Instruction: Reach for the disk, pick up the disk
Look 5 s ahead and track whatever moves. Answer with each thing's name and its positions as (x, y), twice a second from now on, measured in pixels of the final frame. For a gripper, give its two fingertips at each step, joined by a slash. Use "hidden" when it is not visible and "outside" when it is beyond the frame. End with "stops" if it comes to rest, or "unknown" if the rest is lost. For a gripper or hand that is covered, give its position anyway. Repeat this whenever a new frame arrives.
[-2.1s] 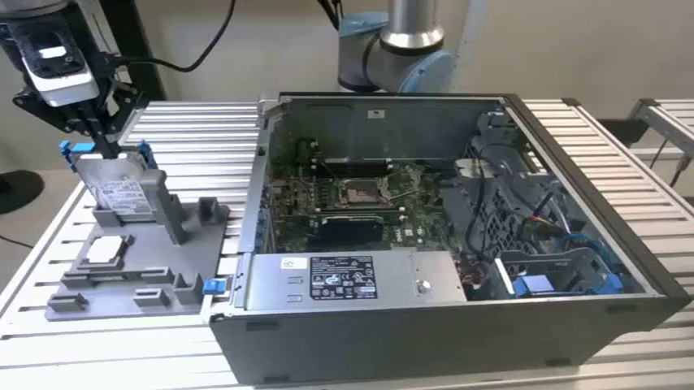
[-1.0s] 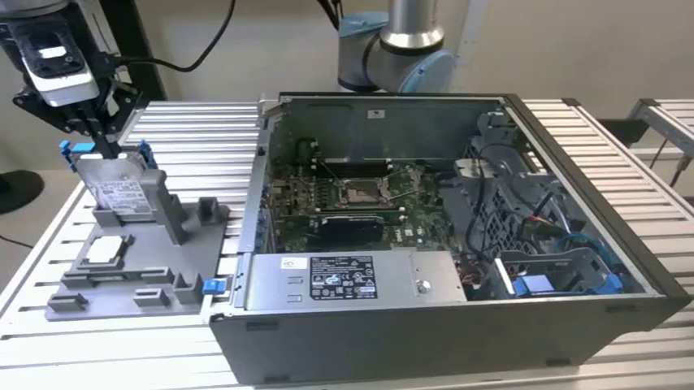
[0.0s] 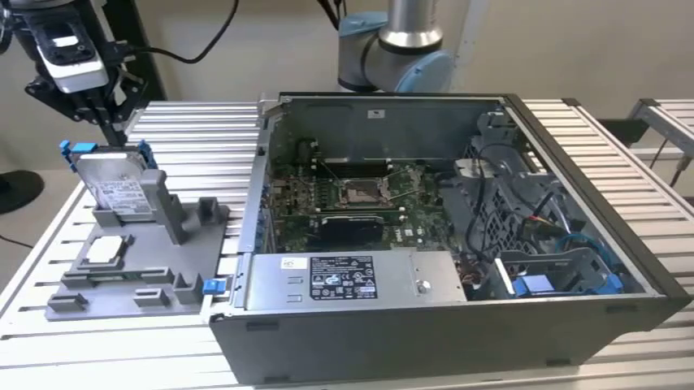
black two-finger gripper: (115, 145)/(123, 144) (103, 141)/(110, 140) (91, 137)/(98, 136) (78, 135)/(86, 134) stops

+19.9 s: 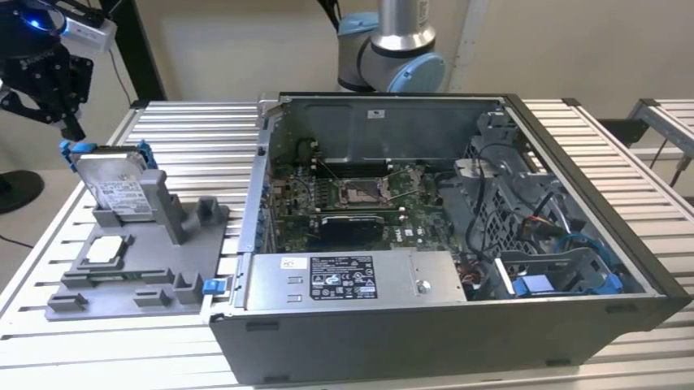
black two-finger gripper: (74, 141)/(80, 136) (74, 141)/(80, 137) (74, 141)/(80, 138) (74, 141)/(80, 138) (73, 142)/(81, 137) (72, 143)/(82, 136) (68, 146)/(85, 133) (64, 149)/(87, 130) (61, 152)/(89, 127) stops

